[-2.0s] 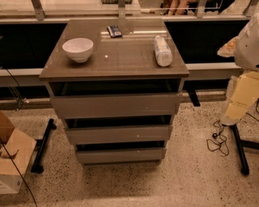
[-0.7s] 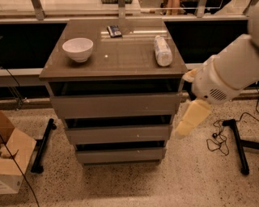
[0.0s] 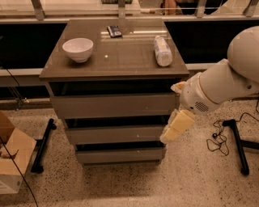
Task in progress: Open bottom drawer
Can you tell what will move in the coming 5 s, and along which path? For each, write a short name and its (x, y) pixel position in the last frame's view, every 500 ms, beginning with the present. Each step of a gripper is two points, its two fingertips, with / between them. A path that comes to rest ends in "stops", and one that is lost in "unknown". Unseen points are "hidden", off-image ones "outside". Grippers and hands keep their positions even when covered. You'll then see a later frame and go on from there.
robot gripper with yellow fingers: (163, 140)/(172, 88) (156, 146)/(170, 99) (151, 155)/(170, 115) (149, 161)/(168, 128) (147, 163)/(166, 133) (139, 160)/(161, 135) (131, 161)/(153, 139) (128, 162)/(149, 142) (127, 164)/(149, 144) (127, 166)/(148, 146) (127, 165)/(148, 147)

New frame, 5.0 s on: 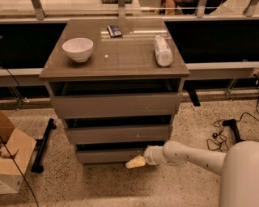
robot gripper with yellow fingers: (127, 165)/(148, 147) (131, 162)/(151, 145) (130, 161)/(151, 146) (129, 160)/(150, 145) (129, 159)/(148, 145) (134, 156)/(150, 145) (137, 155)/(152, 146) (136, 156)/(152, 146) (136, 158)/(151, 146) (135, 164)/(152, 146) (139, 167)/(153, 147)

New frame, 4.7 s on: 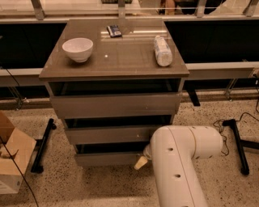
grey drawer: (120, 156) (120, 156) (120, 157) (120, 157) (120, 158) (120, 158) (120, 158) (120, 158) (120, 159) (119, 161) (119, 162)
robot gripper with yellow fingers: (136, 168)/(152, 146) (141, 167)/(154, 148) (143, 169)/(155, 149) (142, 171)/(155, 150) (142, 173)/(155, 151) (141, 175)/(154, 151) (140, 177)/(153, 152) (141, 175)/(155, 153) (144, 171)/(157, 154) (145, 171)/(158, 156) (145, 172)/(158, 157)

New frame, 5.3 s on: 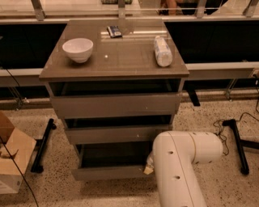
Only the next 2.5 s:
grey drawer: (119, 162) (119, 163) (120, 164) (120, 165) (120, 166) (120, 169)
robot gripper with yellow fingers: (145, 173)/(159, 158) (144, 178)/(158, 160) (145, 184)/(158, 164) (147, 192)/(159, 168) (148, 194)/(159, 170) (149, 200)/(161, 176)

